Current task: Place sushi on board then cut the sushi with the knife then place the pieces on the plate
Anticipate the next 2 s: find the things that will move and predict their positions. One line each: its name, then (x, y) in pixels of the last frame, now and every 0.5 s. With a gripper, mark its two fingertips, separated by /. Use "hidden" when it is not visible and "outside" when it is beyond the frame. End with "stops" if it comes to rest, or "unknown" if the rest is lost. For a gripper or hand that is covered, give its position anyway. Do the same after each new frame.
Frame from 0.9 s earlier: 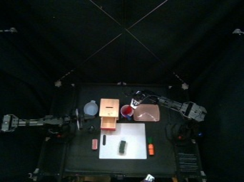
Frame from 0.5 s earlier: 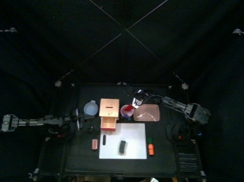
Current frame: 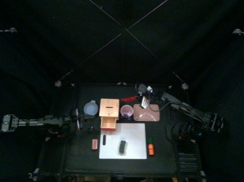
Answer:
red plastic knife: (131, 99) (130, 117) (130, 122) stops
robot's left gripper: (93, 116)/(93, 116) (97, 113)/(97, 121) (107, 116)/(106, 126) (114, 119)/(113, 129) (115, 120)/(114, 128)
robot's right gripper: (135, 99)/(135, 98) (136, 120)/(136, 119) (135, 124)/(135, 123) stops

